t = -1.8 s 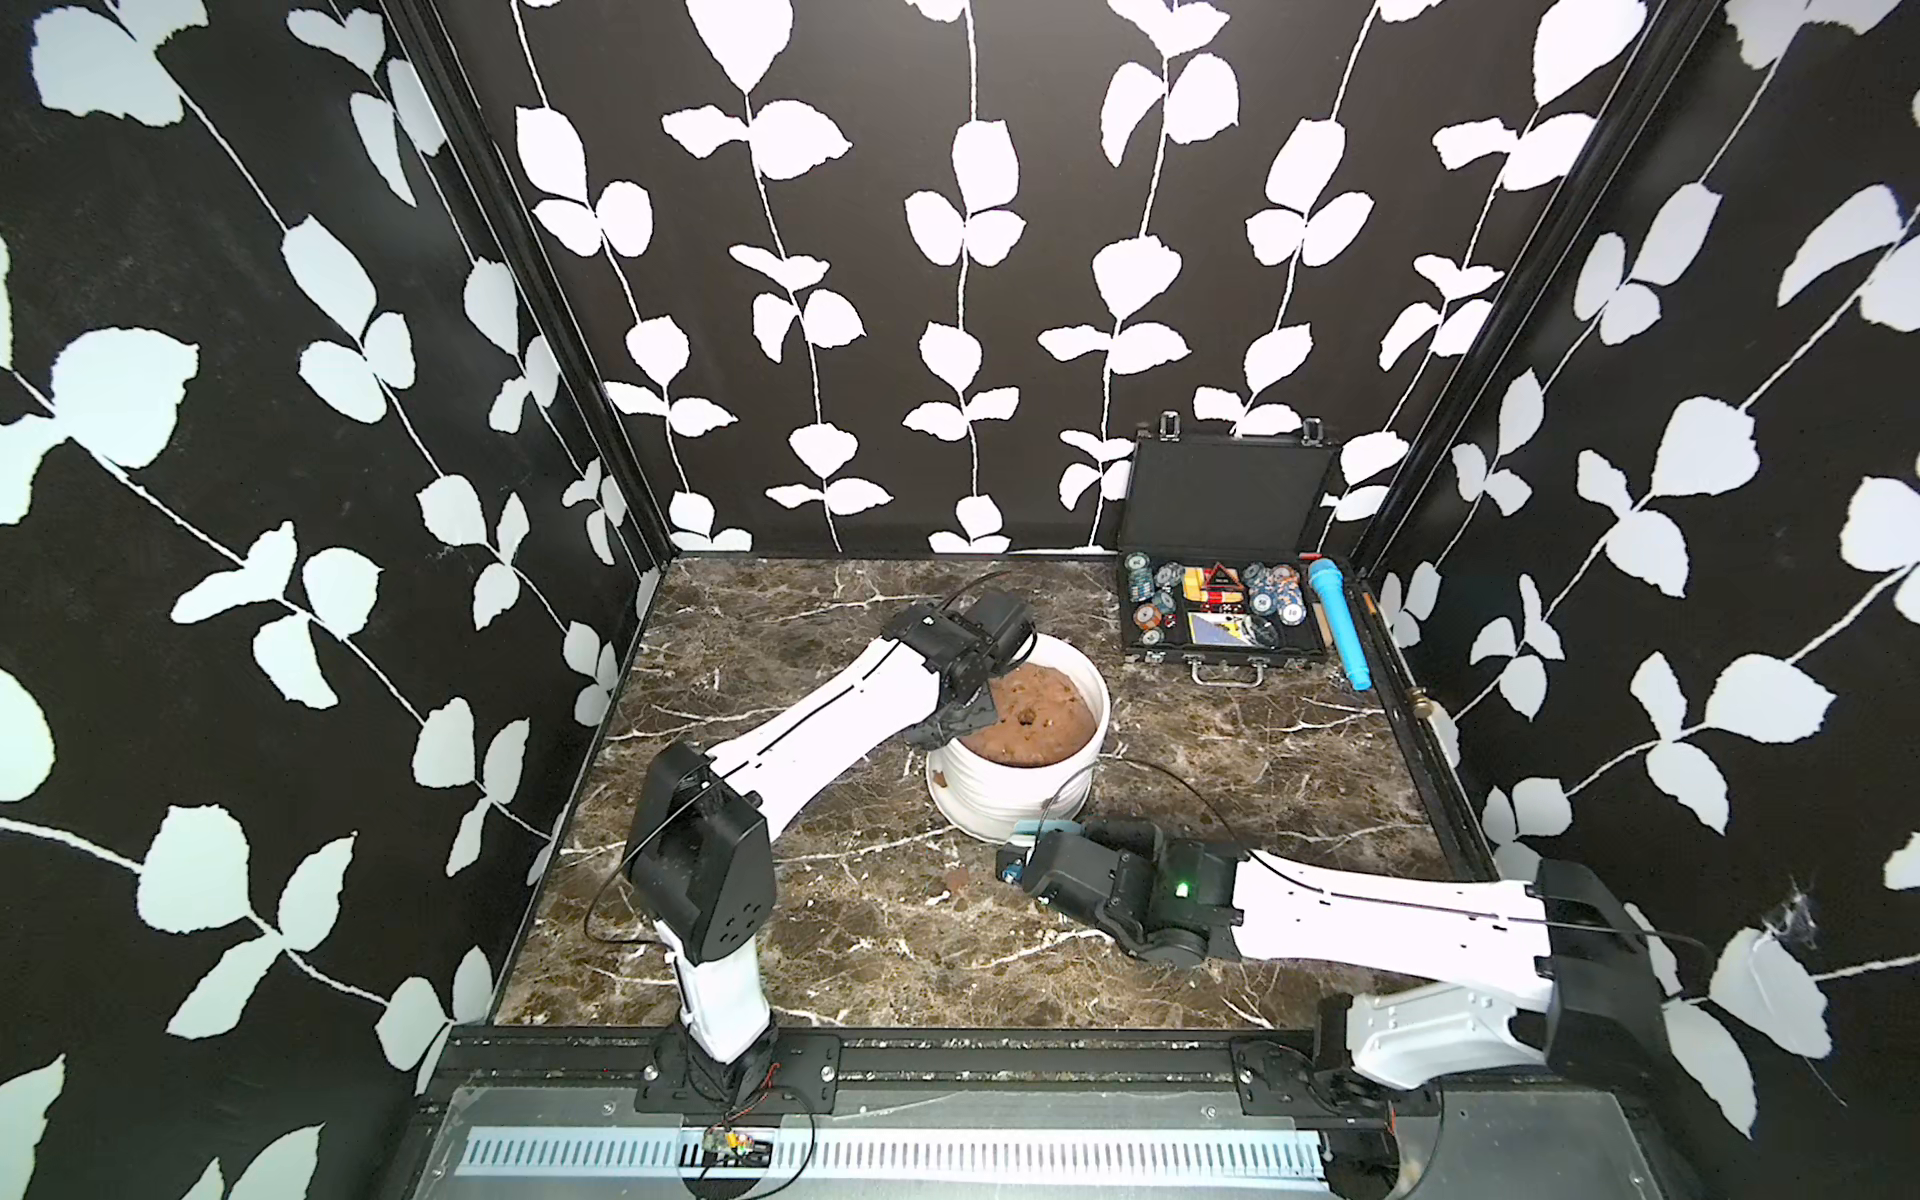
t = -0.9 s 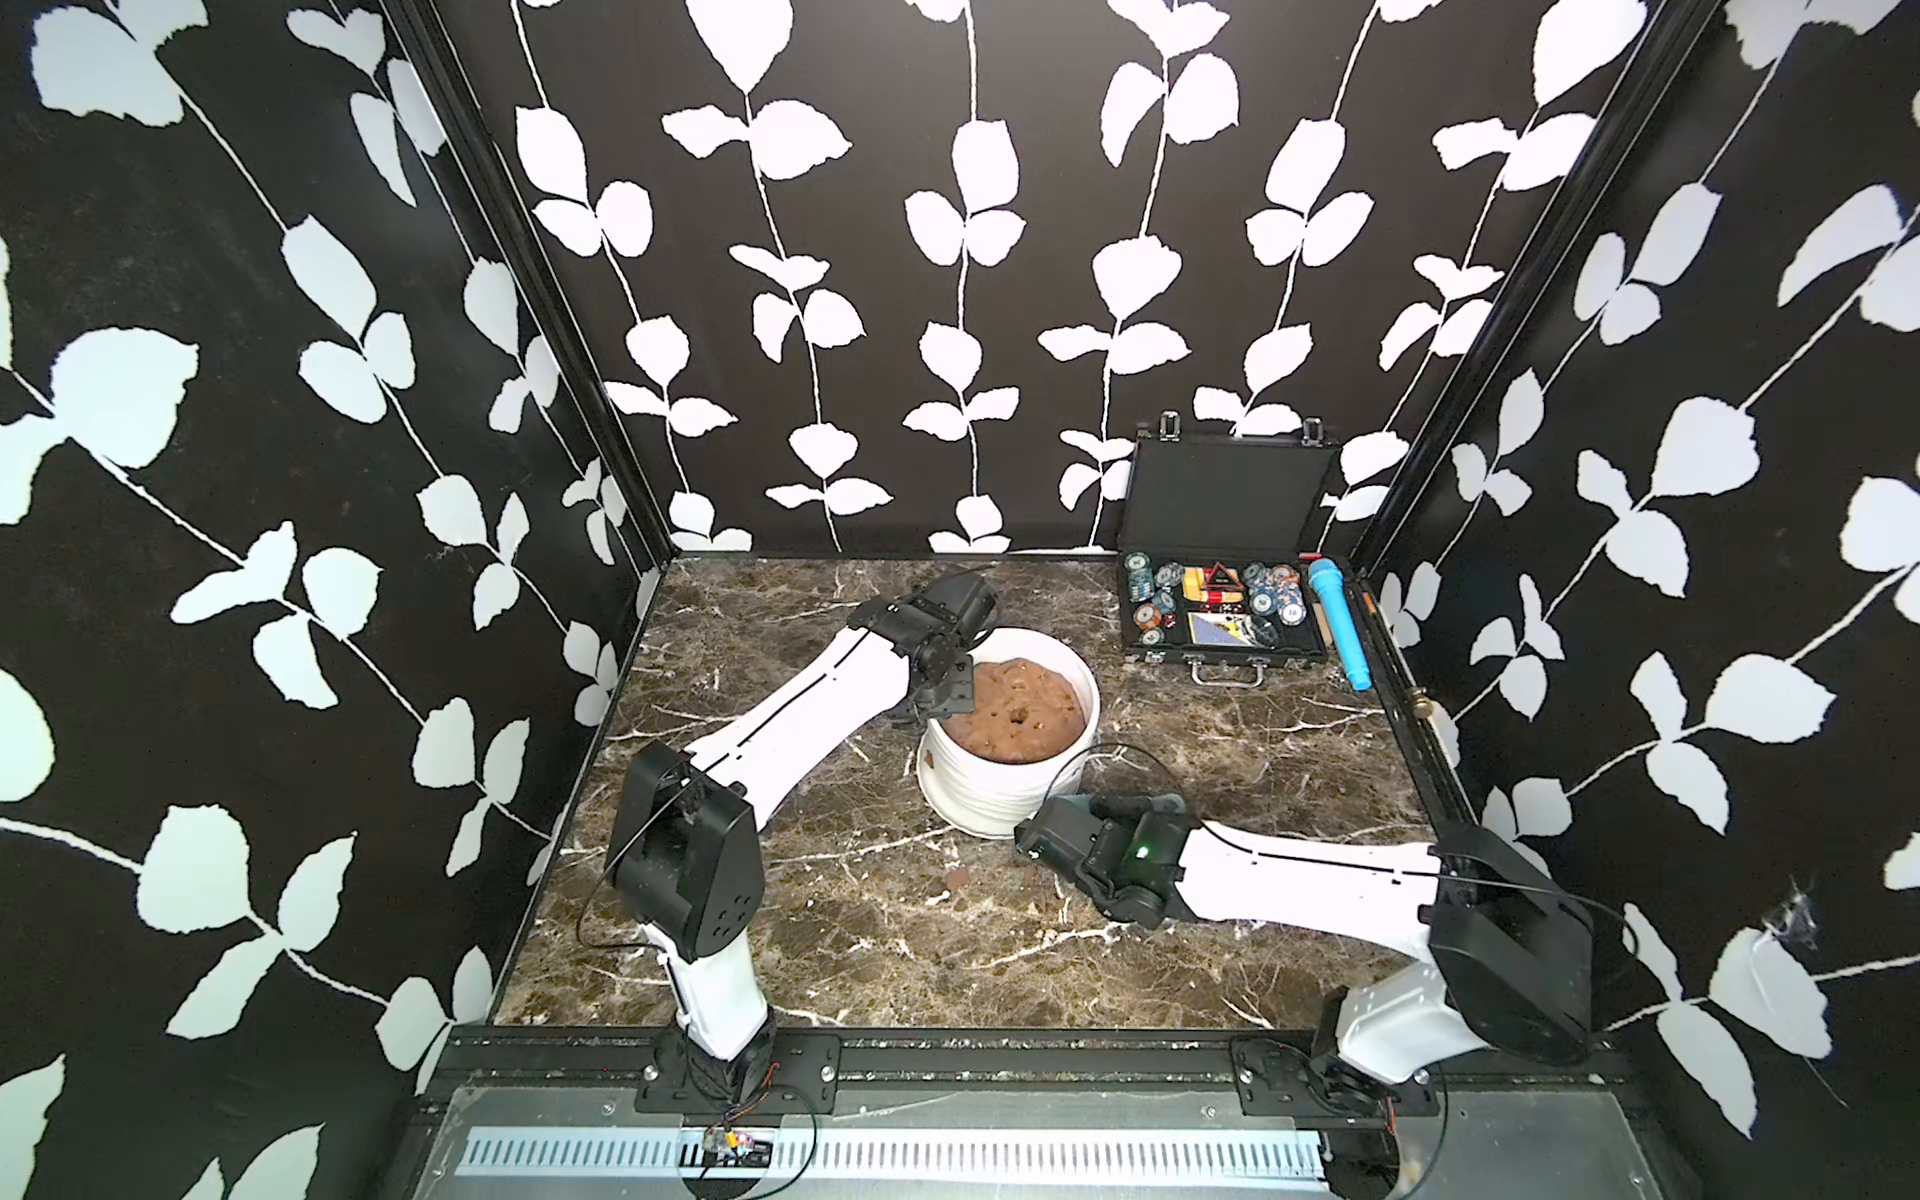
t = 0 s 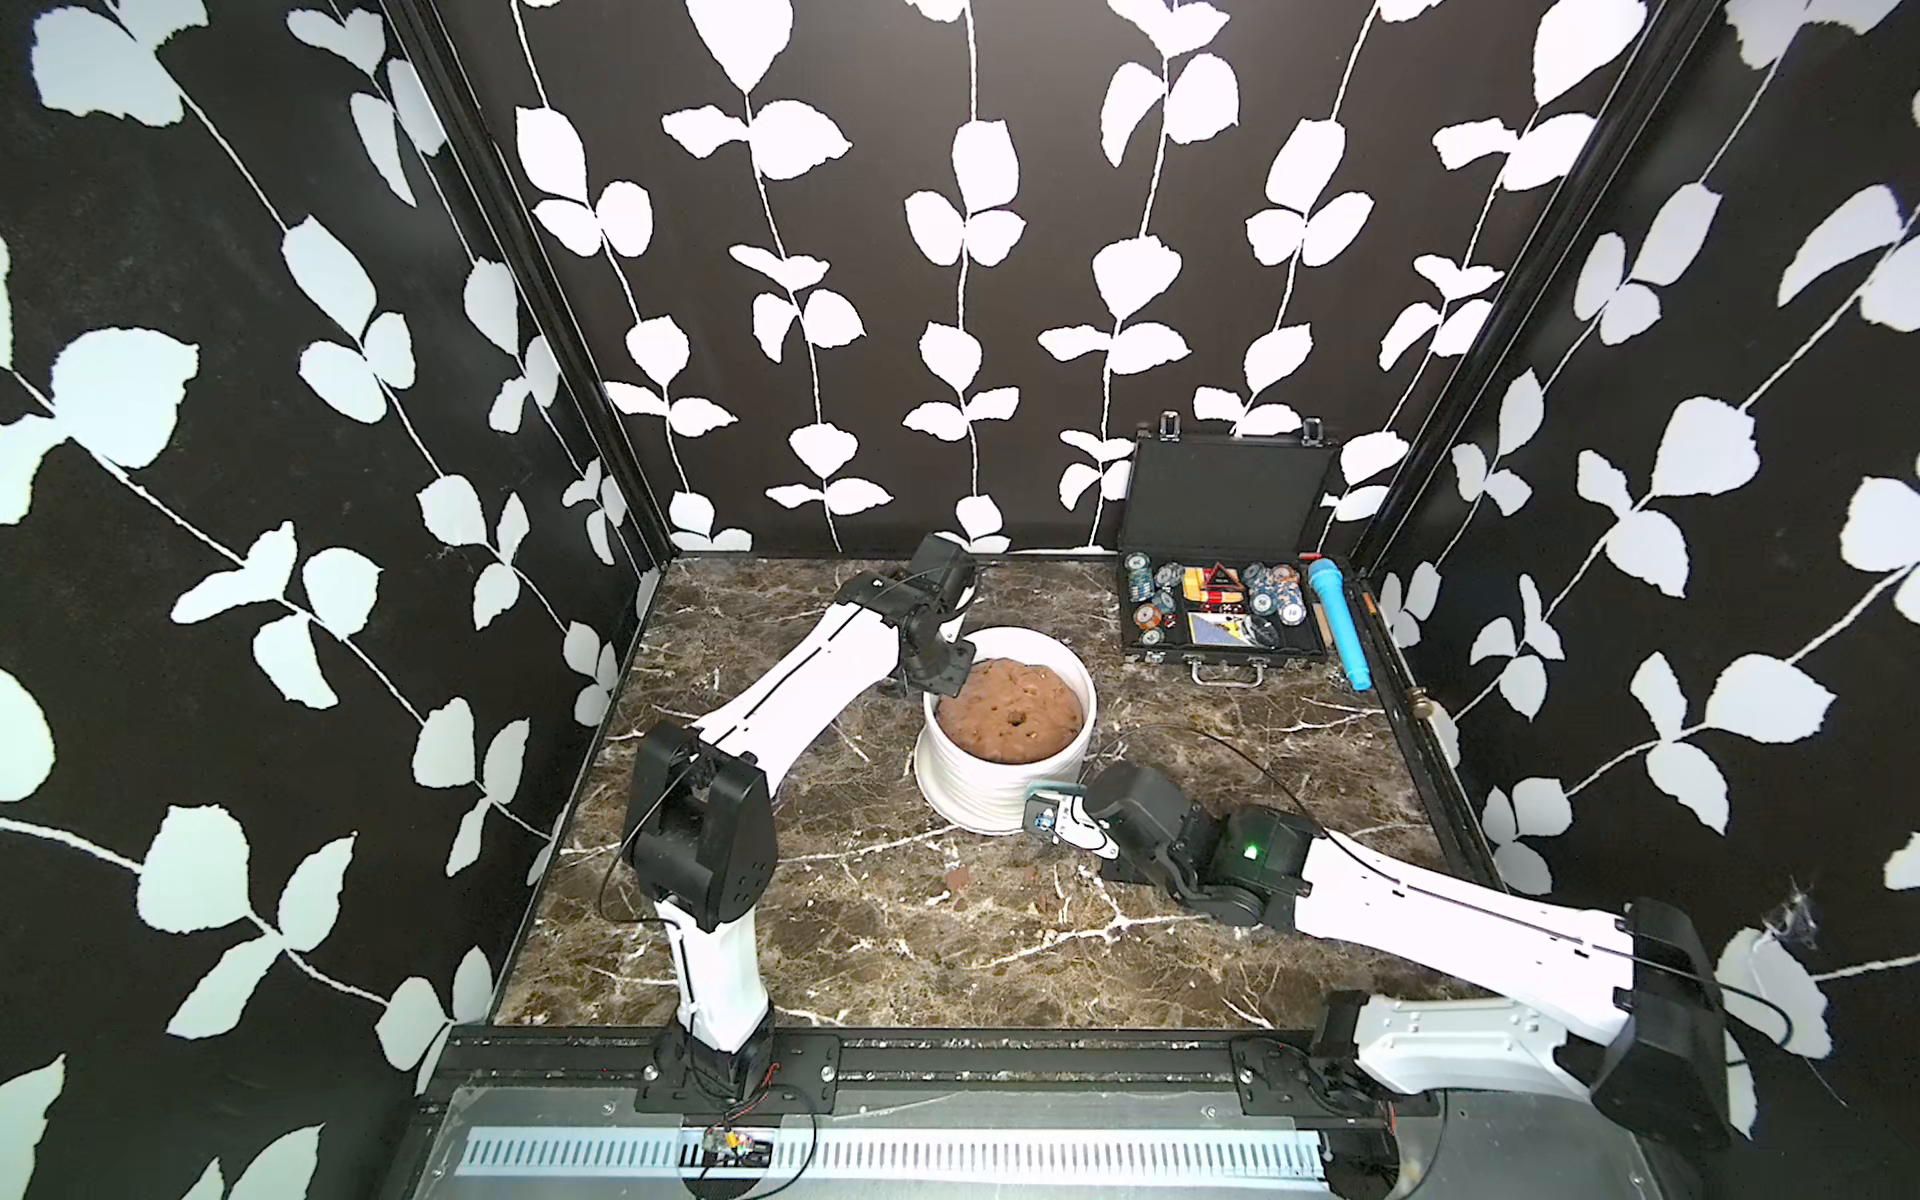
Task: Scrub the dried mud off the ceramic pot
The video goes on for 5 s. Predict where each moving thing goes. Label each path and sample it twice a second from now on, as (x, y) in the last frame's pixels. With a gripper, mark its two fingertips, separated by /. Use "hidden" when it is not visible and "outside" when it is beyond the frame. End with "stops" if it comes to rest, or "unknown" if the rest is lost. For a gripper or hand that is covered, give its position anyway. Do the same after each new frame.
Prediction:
teal scrub brush: (1092, 804) (1101, 792) (1109, 778) (1122, 762) (1118, 769) (1077, 794) (1048, 808) (1082, 812) (1103, 813) (1090, 809) (1088, 805)
left gripper: (957, 687)/(936, 681) (966, 663)/(948, 654) (974, 700)/(954, 707) (981, 747)/(960, 762) (986, 740)/(964, 755) (987, 727)/(964, 742) (987, 718)/(963, 733) (985, 715)/(961, 730) (983, 713)/(959, 728) (978, 709)/(954, 723) (972, 703)/(946, 715)
right gripper: (1113, 801)/(1104, 819) (1122, 789)/(1113, 807) (1130, 777)/(1121, 795) (1143, 762)/(1134, 780) (1139, 766)/(1129, 785) (1096, 787)/(1091, 805) (1062, 799)/(1060, 817) (1091, 803)/(1091, 821) (1115, 804)/(1112, 822) (1103, 800)/(1098, 818) (1097, 796)/(1094, 814)

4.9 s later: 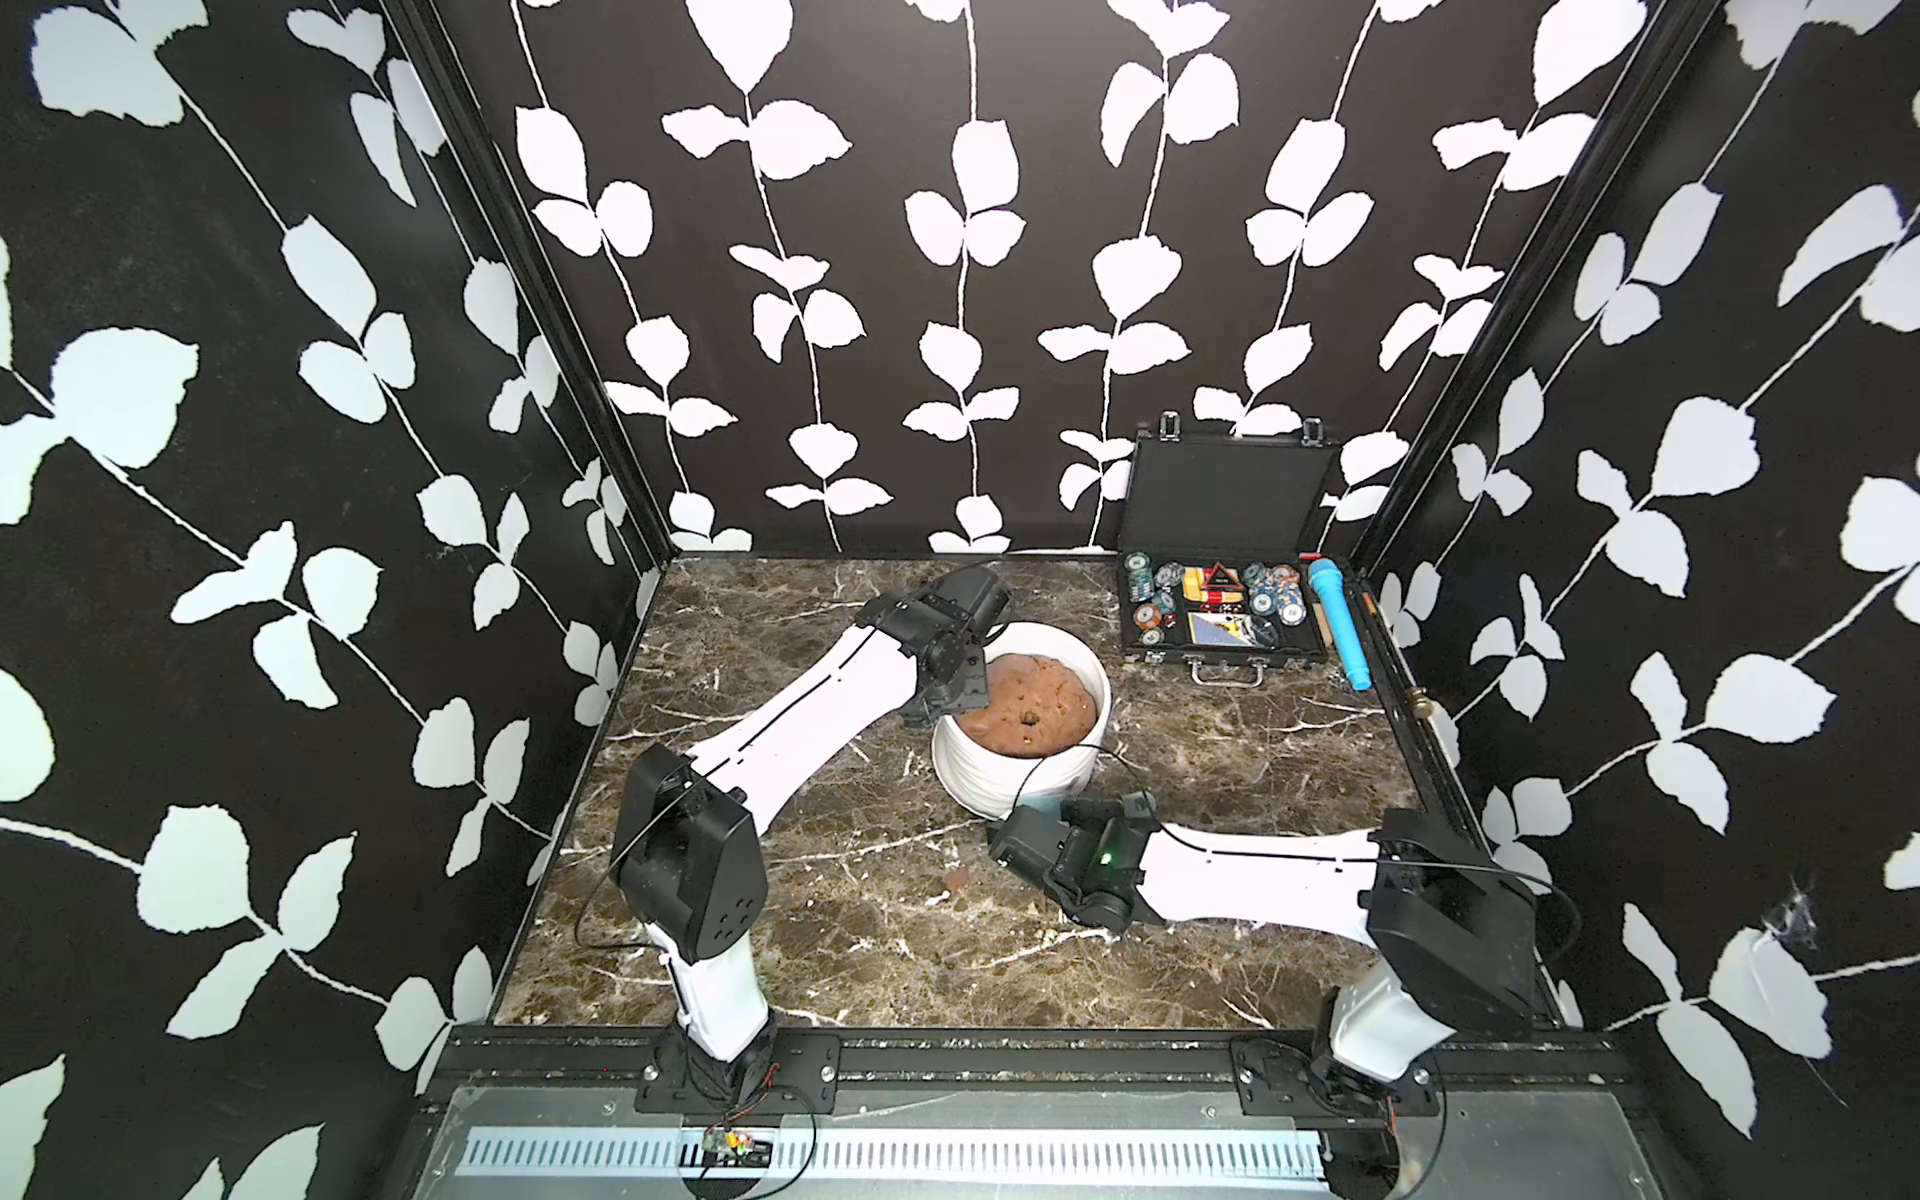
teal scrub brush: (1086, 807) (1116, 795) (1123, 787) (1104, 784) (1099, 787) (1126, 781) (1126, 785) (1126, 781) (1128, 775) (1126, 778) (1111, 787)
left gripper: (972, 705)/(948, 717) (967, 695)/(940, 703) (962, 682)/(937, 683) (961, 668)/(940, 661) (964, 662)/(946, 653) (967, 656)/(949, 647) (969, 638)/(946, 636) (981, 670)/(951, 681) (997, 718)/(966, 736) (1000, 719)/(974, 736) (989, 706)/(965, 720)
right gripper: (1095, 798)/(1092, 816) (1127, 788)/(1123, 806) (1135, 779)/(1129, 797) (1116, 775)/(1110, 793) (1111, 778)/(1105, 796) (1141, 773)/(1134, 791) (1143, 779)/(1134, 797) (1145, 777)/(1135, 795) (1147, 772)/(1138, 790) (1147, 775)/(1138, 793) (1132, 781)/(1123, 799)

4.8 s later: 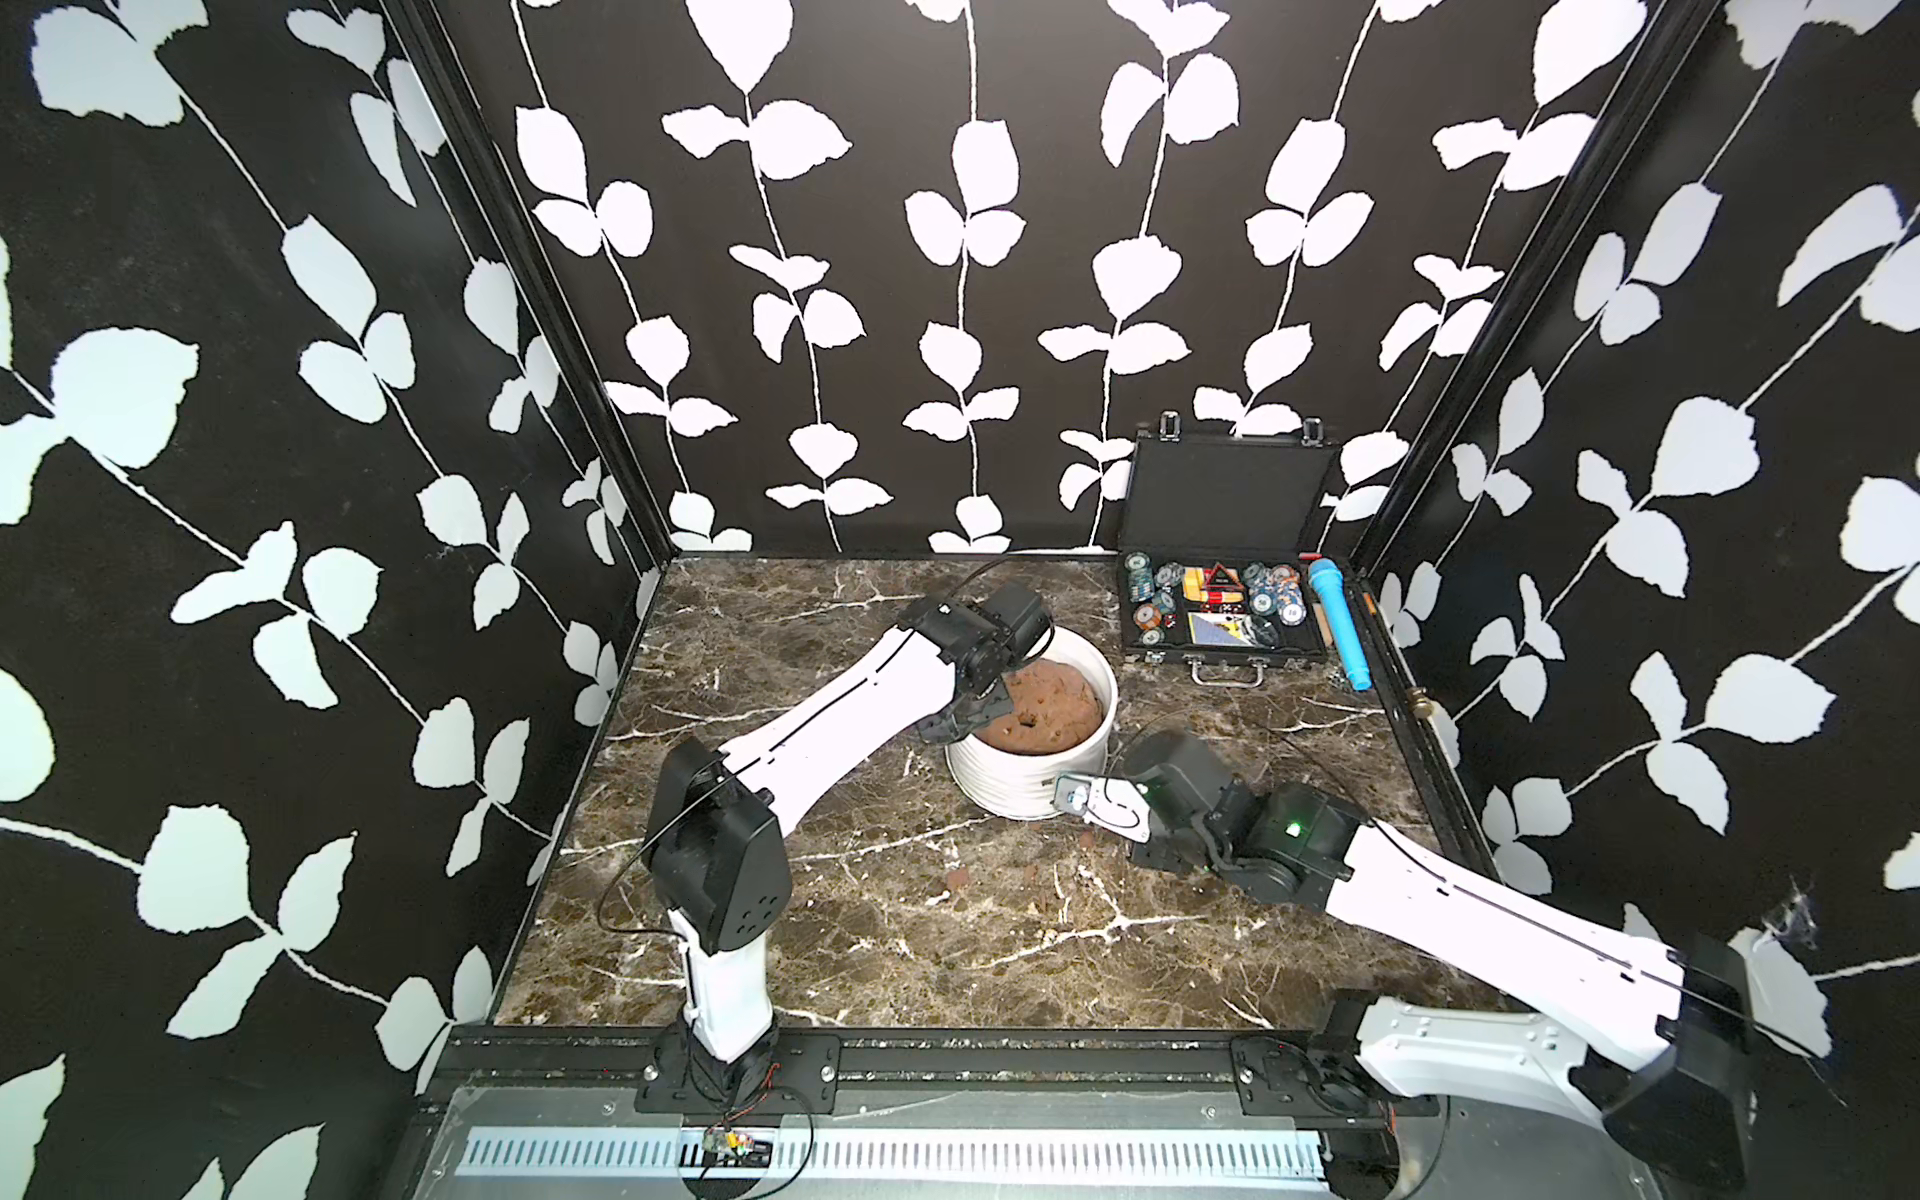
teal scrub brush: (1122, 789) (1094, 783) (1073, 769) (1105, 776) (1088, 767) (1058, 778) (1075, 779) (1114, 768) (1119, 785) (1133, 808) (1182, 813)
left gripper: (996, 714)/(972, 729) (979, 694)/(955, 707) (973, 681)/(947, 691) (972, 678)/(945, 687) (972, 678)/(945, 687) (972, 677)/(945, 686) (972, 674)/(945, 683) (973, 671)/(946, 676) (978, 663)/(951, 664) (978, 666)/(948, 660) (947, 708)/(948, 677)
right gripper: (1143, 786)/(1134, 804) (1115, 775)/(1106, 793) (1090, 760)/(1083, 778) (1118, 767)/(1112, 785) (1102, 758)/(1096, 776) (1070, 769)/(1064, 787) (1087, 771)/(1080, 789) (1129, 763)/(1120, 780) (1137, 782)/(1125, 797) (1151, 814)/(1136, 823) (1191, 819)/(1173, 822)

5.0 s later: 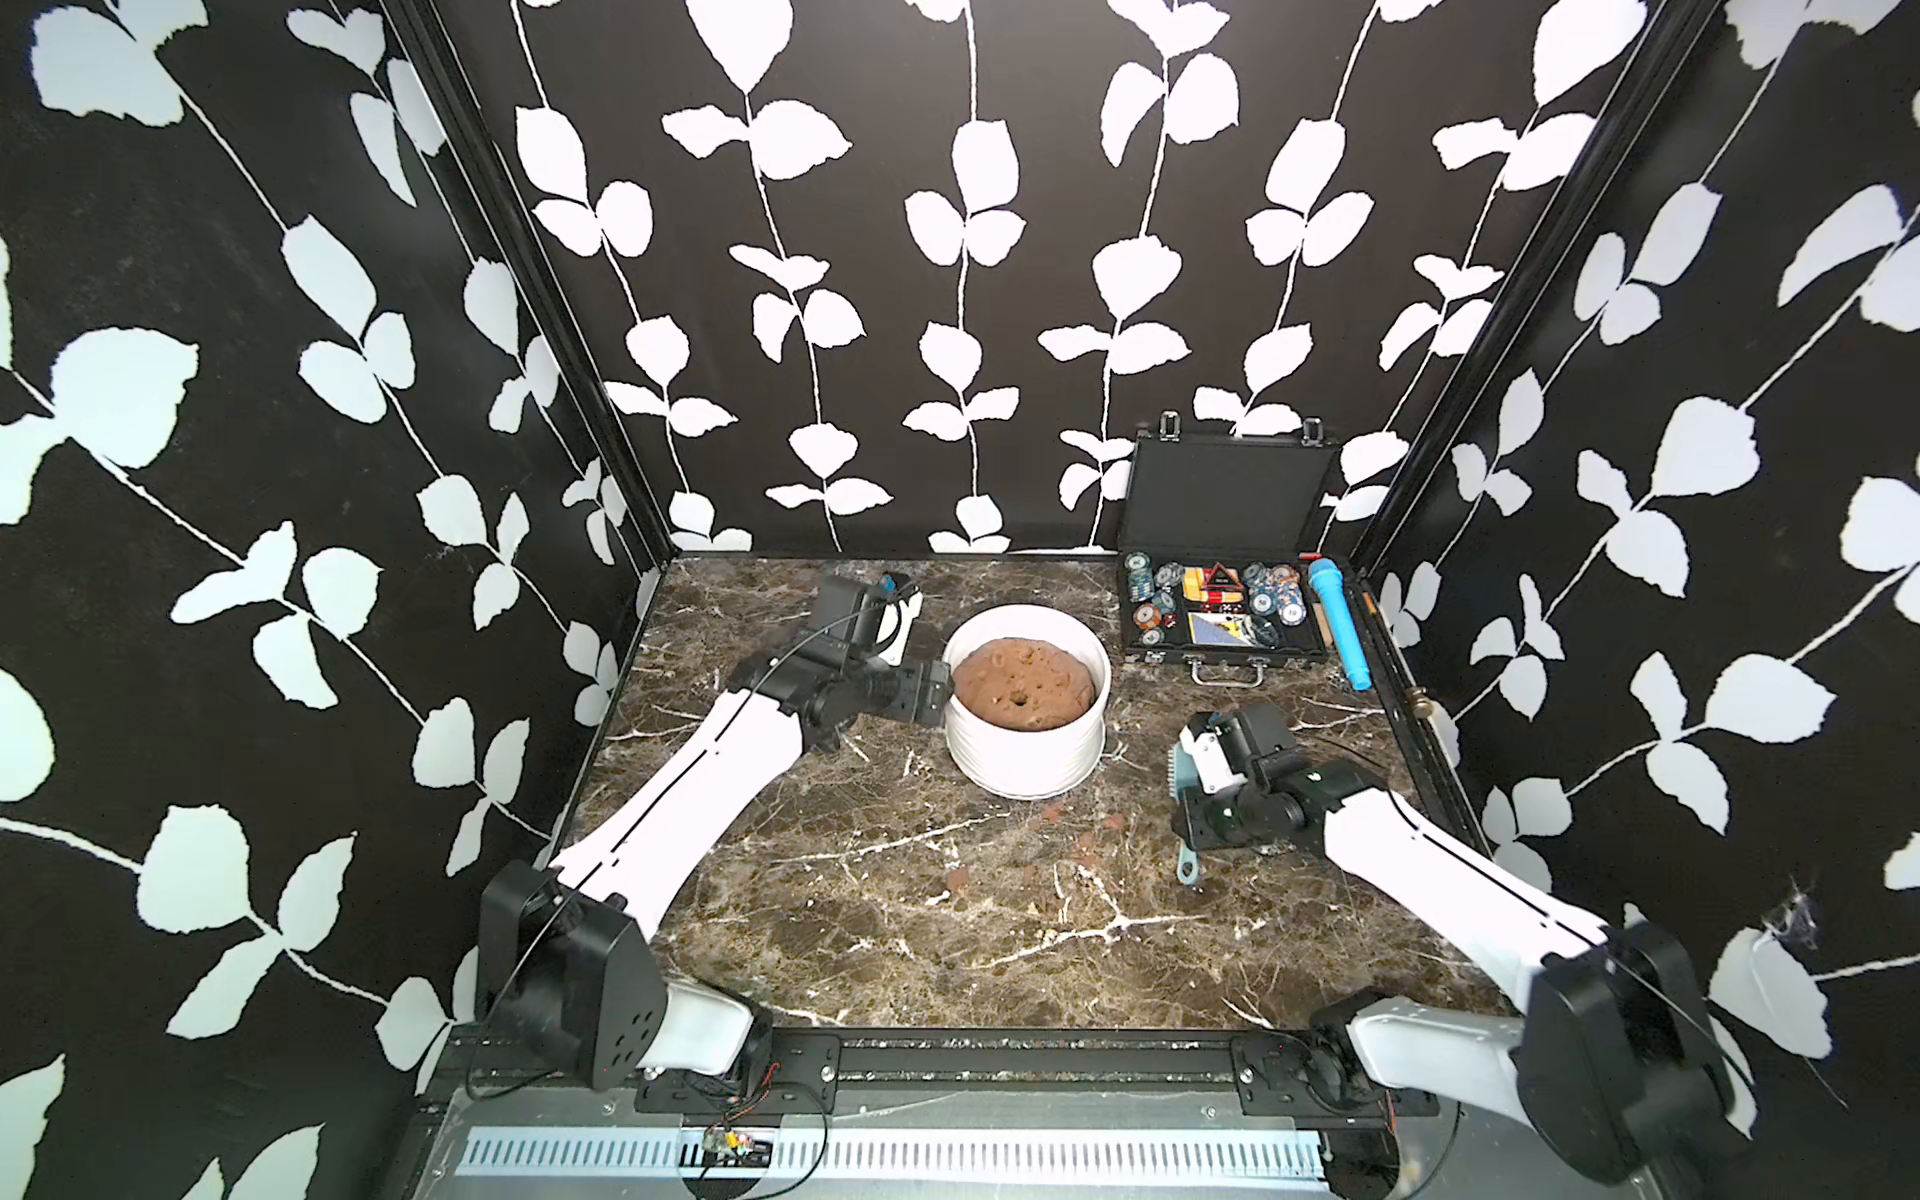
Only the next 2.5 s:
left gripper: (945, 711)/(948, 678) (938, 736)/(942, 704) (933, 754)/(938, 720) (910, 760)/(922, 719) (839, 776)/(848, 746) (828, 765)/(834, 738)
right gripper: (1194, 819)/(1176, 822) (1191, 796)/(1178, 817) (1187, 777)/(1181, 807) (1197, 738)/(1194, 780) (1239, 738)/(1236, 777) (1245, 741)/(1242, 780)

